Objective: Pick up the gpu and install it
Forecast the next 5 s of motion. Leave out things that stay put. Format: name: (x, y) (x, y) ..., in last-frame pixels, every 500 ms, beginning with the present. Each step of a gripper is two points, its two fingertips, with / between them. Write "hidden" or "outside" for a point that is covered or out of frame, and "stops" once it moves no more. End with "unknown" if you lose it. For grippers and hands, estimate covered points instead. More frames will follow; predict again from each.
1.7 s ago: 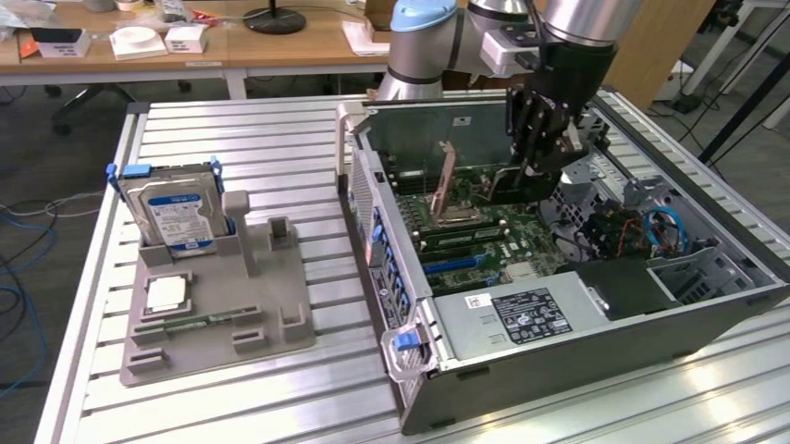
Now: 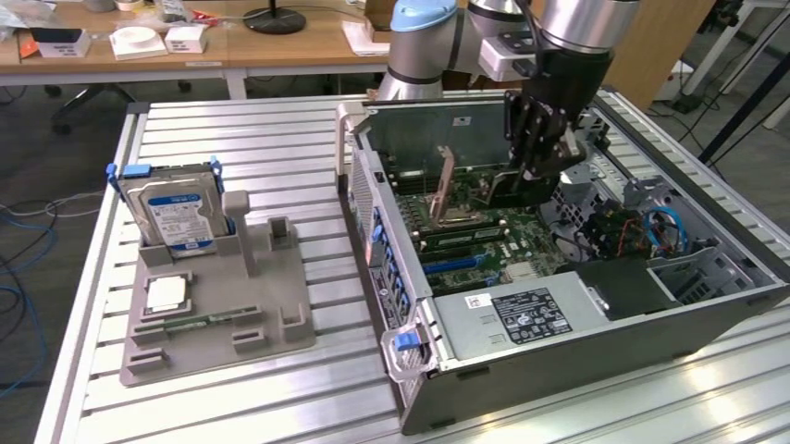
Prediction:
graphics card with metal bracket: (496, 189) (496, 190) (495, 192) (494, 193) (493, 195) (492, 196) (492, 197) (492, 199) (491, 200) stops
gripper: (512, 183)/(518, 191) (512, 184)/(518, 192) (511, 185)/(517, 193) (511, 186)/(517, 195) (510, 187)/(516, 196) (510, 188)/(515, 197) (509, 190)/(515, 198) (508, 191)/(514, 200) (508, 193)/(513, 202) stops

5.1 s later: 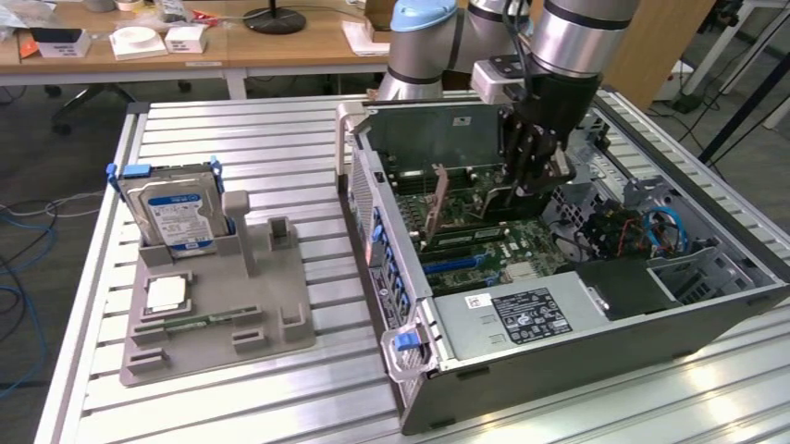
graphics card with metal bracket: (488, 205) (485, 207) (483, 209) (480, 212) (477, 215) (474, 217) (471, 220) (469, 222) (467, 224) stops
gripper: (505, 198)/(511, 207) (503, 201)/(509, 210) (499, 203)/(505, 212) (495, 206)/(501, 215) (492, 208)/(497, 217) (488, 211)/(493, 220) (485, 213)/(490, 222) (483, 216)/(488, 225) (482, 218)/(487, 227) stops

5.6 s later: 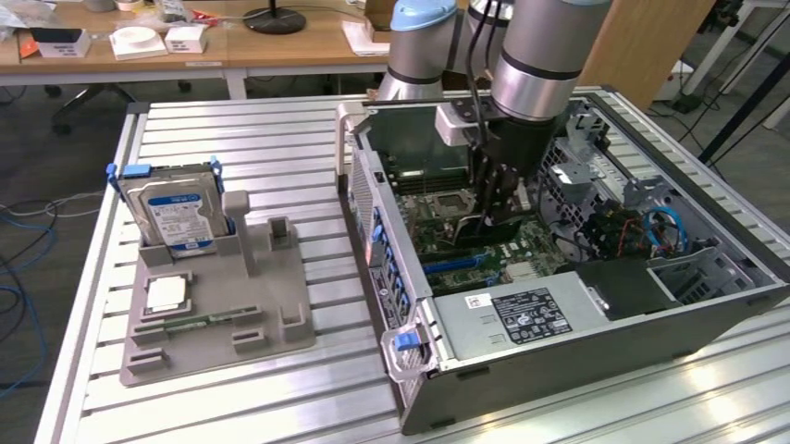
graphics card with metal bracket: (462, 232) (460, 234) (459, 235) (458, 237) (456, 241) (453, 243) stops
gripper: (477, 225)/(482, 234) (475, 227)/(480, 236) (473, 229)/(478, 238) (471, 231)/(475, 240) (468, 233)/(473, 242) (466, 235)/(471, 244) stops

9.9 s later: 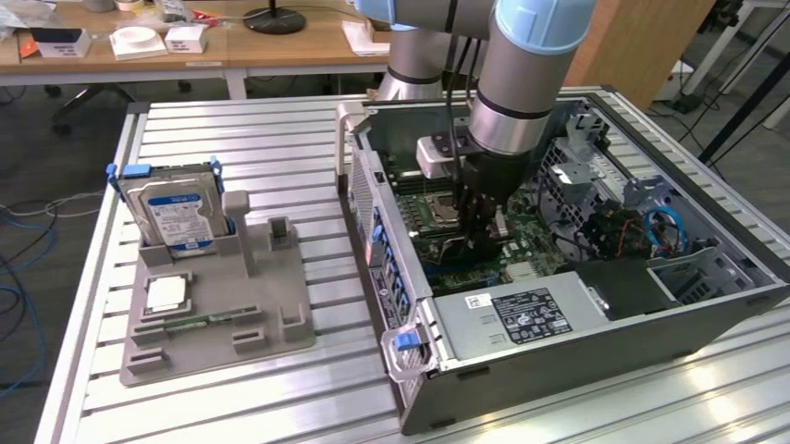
gripper: (461, 246)/(465, 255) (461, 246)/(465, 255) (461, 247)/(465, 256) (460, 247)/(465, 256) (460, 247)/(465, 256) (459, 243)/(466, 259) (457, 237)/(469, 264) (457, 236)/(470, 263) (459, 231)/(472, 257) (461, 226)/(474, 252) (461, 224)/(474, 251)

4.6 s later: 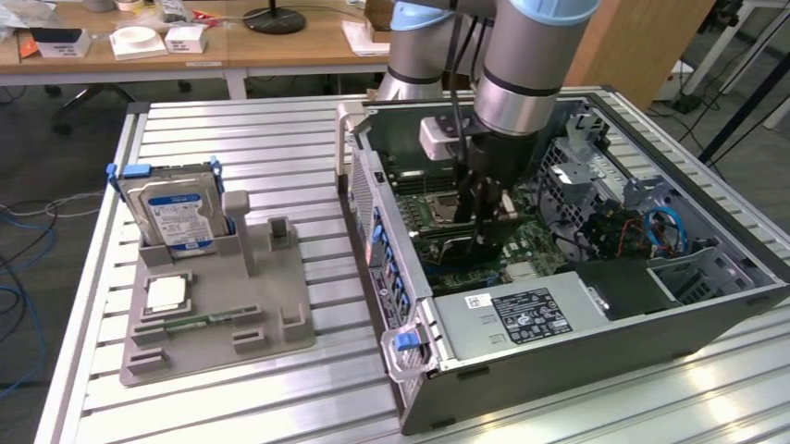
gripper: (461, 225)/(474, 252) (461, 224)/(474, 251) (463, 231)/(471, 246) (466, 236)/(468, 241) (467, 238)/(467, 239) (467, 238)/(467, 239) (467, 238)/(467, 239) (466, 238)/(466, 238) (466, 233)/(466, 234) (463, 232)/(463, 232) (458, 232)/(458, 232)

